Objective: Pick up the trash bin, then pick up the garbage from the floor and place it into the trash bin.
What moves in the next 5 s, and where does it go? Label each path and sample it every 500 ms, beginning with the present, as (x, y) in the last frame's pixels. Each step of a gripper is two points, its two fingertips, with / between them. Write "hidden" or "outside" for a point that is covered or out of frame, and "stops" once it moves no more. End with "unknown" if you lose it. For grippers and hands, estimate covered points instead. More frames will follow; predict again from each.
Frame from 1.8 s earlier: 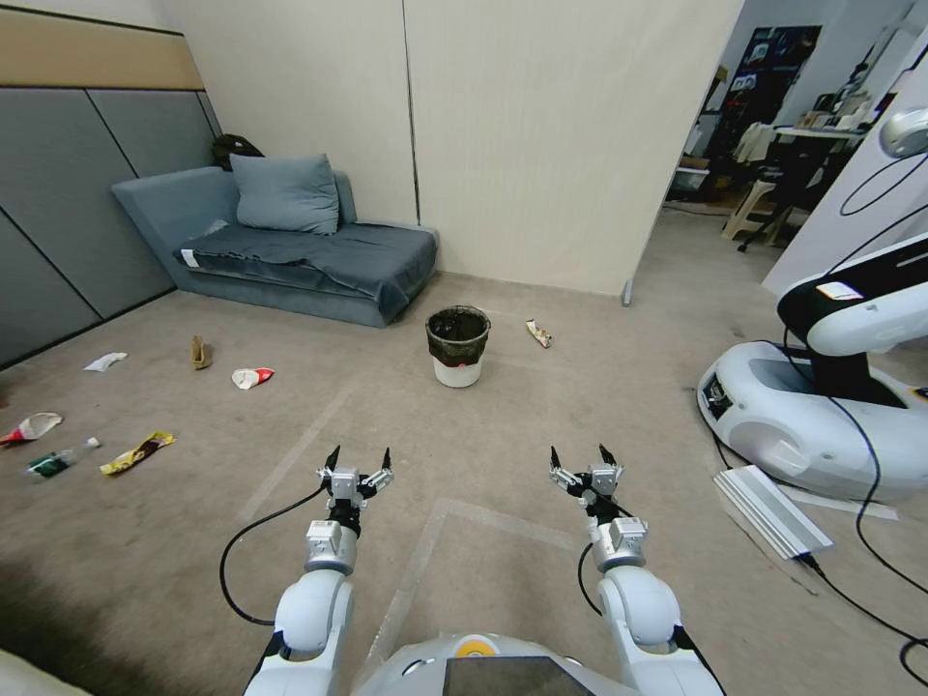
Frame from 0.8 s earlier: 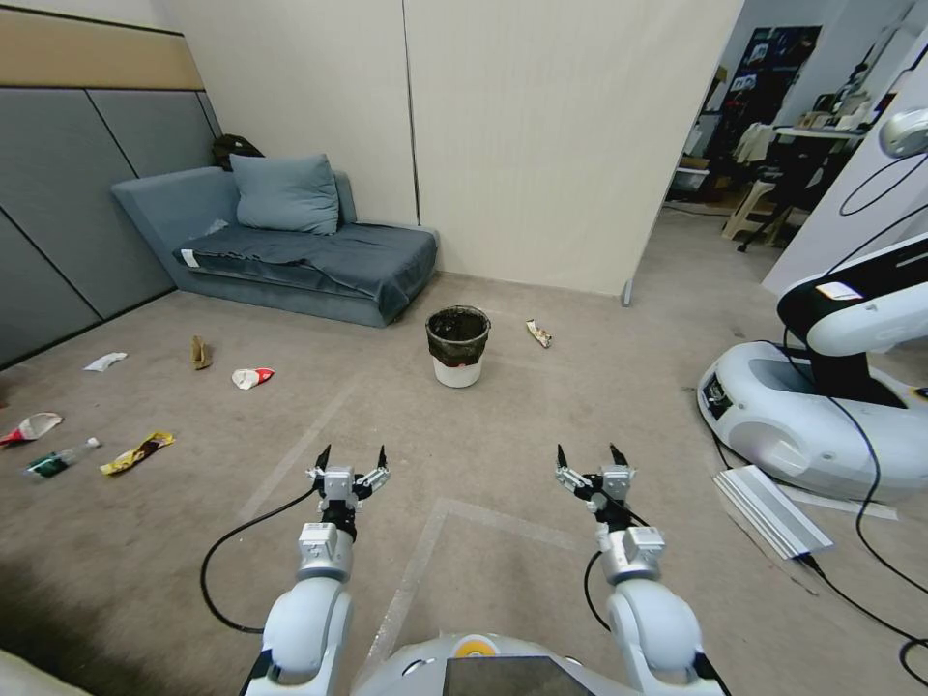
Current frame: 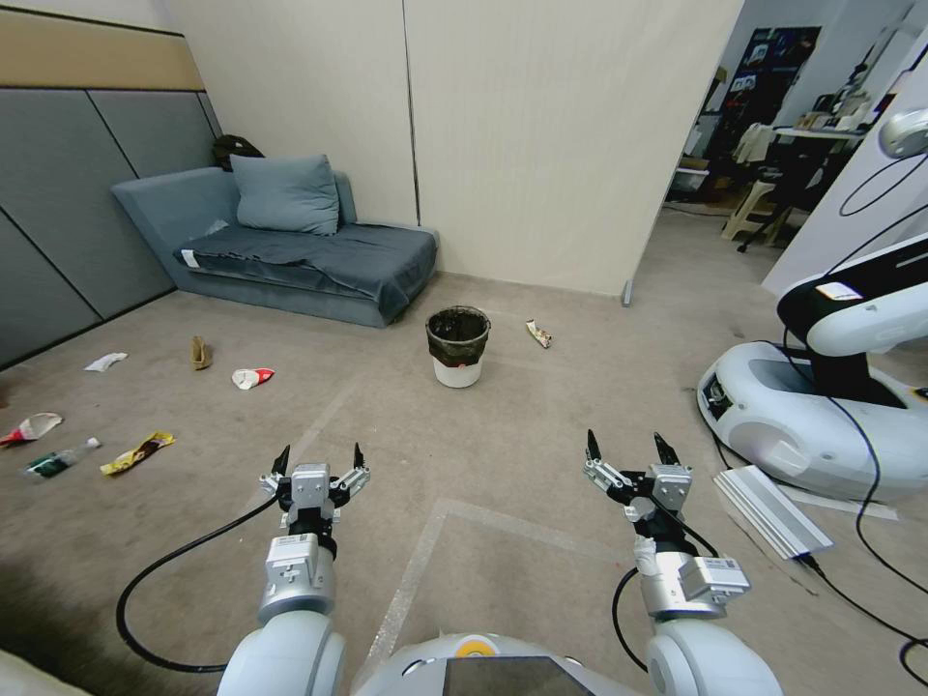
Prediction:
white trash bin with black liner: (458, 347) (457, 349) (457, 371) (458, 390) (460, 409) (461, 428) (462, 447) (463, 471) (463, 481) (464, 489) (464, 492)
long yellow and white snack wrapper: (539, 334) (538, 336) (545, 352) (551, 366) (557, 380) (563, 394) (569, 409) (574, 423) (577, 431) (578, 436) (579, 438)
robot's left gripper: (291, 450)/(357, 447) (295, 449)/(360, 446) (298, 449)/(363, 446) (299, 449)/(364, 447) (300, 450)/(365, 448) (303, 447)/(368, 446) (307, 450)/(371, 449) (312, 451)/(375, 450) (316, 451)/(380, 451) (330, 456)/(392, 457) (377, 457)/(431, 466)

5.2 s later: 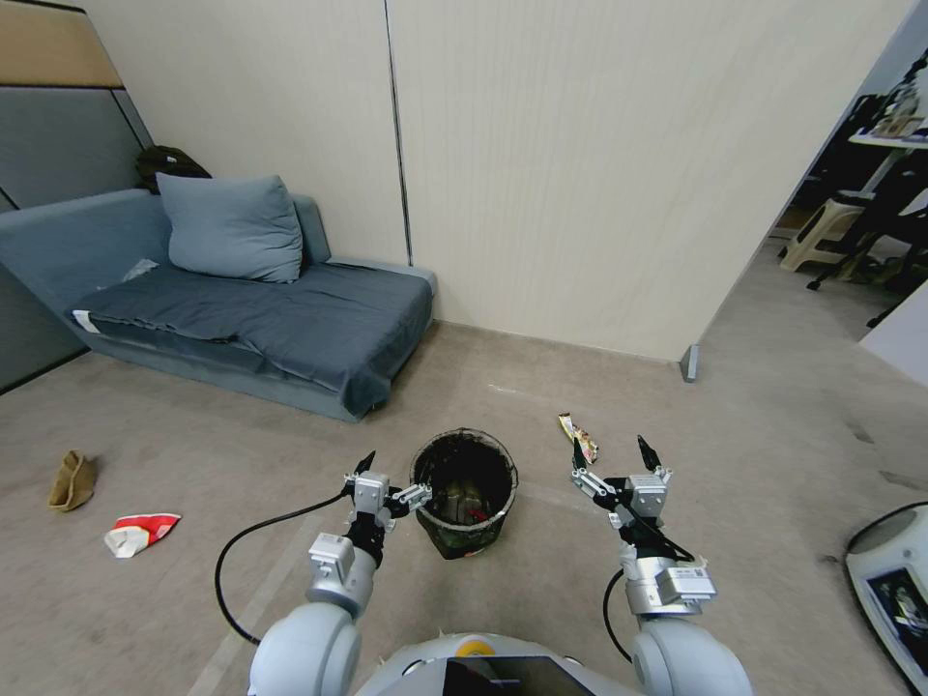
white trash bin with black liner: (464, 492) (464, 492) (464, 492) (464, 492) (464, 492) (465, 497) (469, 511) (469, 513) (452, 503) (436, 483) (434, 479)
robot's left gripper: (377, 455)/(430, 463) (388, 464)/(434, 470) (395, 472)/(438, 475) (394, 479)/(435, 481) (401, 501)/(441, 497) (405, 502)/(432, 499) (418, 504)/(424, 503) (422, 511)/(424, 510) (402, 489)/(403, 489) (378, 461)/(379, 461) (377, 456)/(378, 456)

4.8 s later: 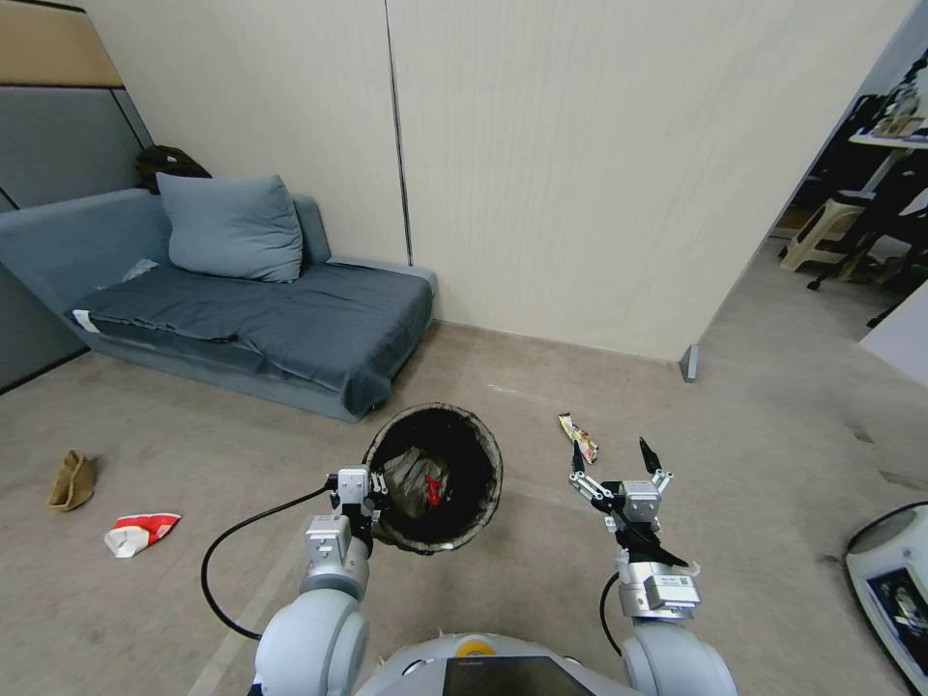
white trash bin with black liner: (432, 478) (437, 480) (441, 482) (443, 483) (445, 484) stops
long yellow and white snack wrapper: (579, 438) (582, 446) (585, 454) (588, 461) stops
robot's left gripper: (375, 456)/(376, 456) (382, 456)/(383, 456) (386, 459)/(387, 459) (387, 458)/(388, 458) stops
robot's right gripper: (638, 441)/(575, 443) (639, 441)/(575, 443) (636, 441)/(574, 443) (634, 439)/(571, 442) (629, 437)/(567, 441) (627, 423)/(575, 425) (608, 439)/(564, 443) (592, 447)/(555, 456) (596, 443)/(560, 450) (599, 453)/(565, 457) (605, 467)/(572, 470)

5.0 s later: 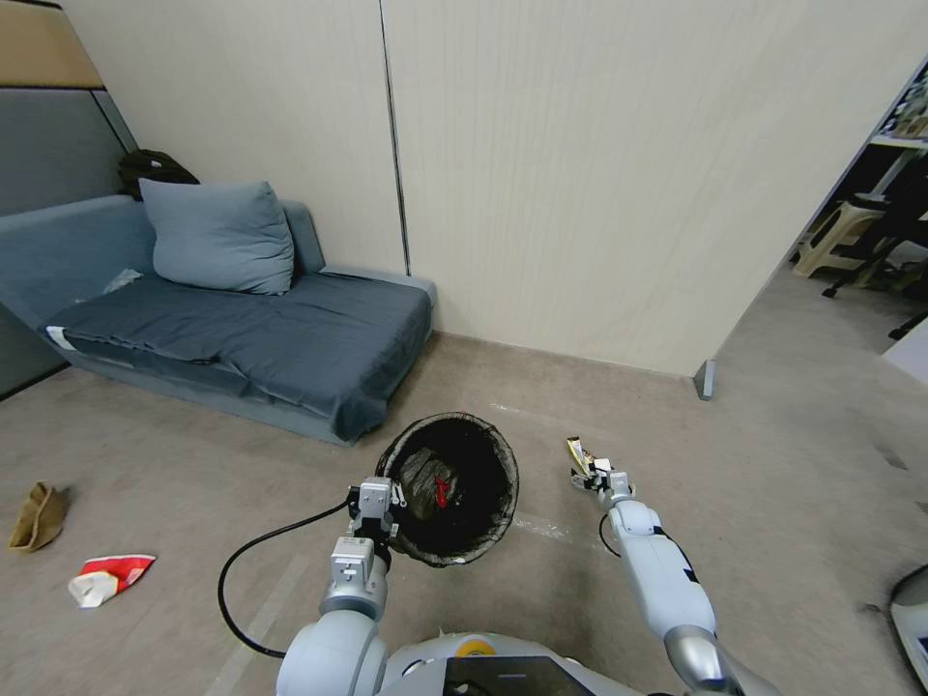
long yellow and white snack wrapper: (589, 463) (589, 463) (589, 463) (588, 464) (587, 464) (589, 464) (589, 461) (586, 463) (587, 461) (587, 443) (587, 424)
robot's right gripper: (605, 467)/(572, 470) (605, 467)/(585, 469) (600, 476)/(598, 476) (602, 485)/(602, 485) (599, 478)/(594, 478) (609, 477)/(585, 476) (611, 476)/(579, 474) (609, 473)/(581, 472) (603, 474)/(592, 473) (597, 475)/(597, 475) (592, 461)/(592, 461)

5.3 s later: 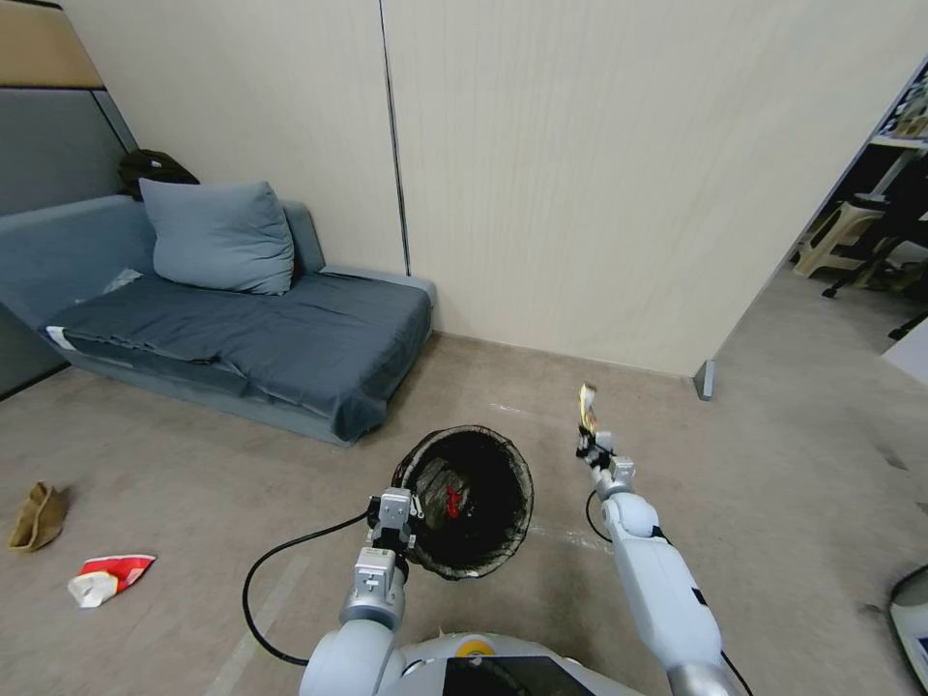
long yellow and white snack wrapper: (587, 413) (523, 375) (495, 399) (475, 439) (460, 471) hidden hidden (439, 513) (438, 511) stops
robot's right gripper: (583, 439)/(583, 439) (518, 387)/(518, 387) (449, 460)/(449, 460) (452, 487)/(452, 487) (457, 486)/(452, 490) (466, 478)/(439, 501) (469, 472)/(430, 510) (527, 410)/(471, 443) (614, 402)/(547, 413) (615, 433)/(554, 437) (613, 437)/(554, 439)

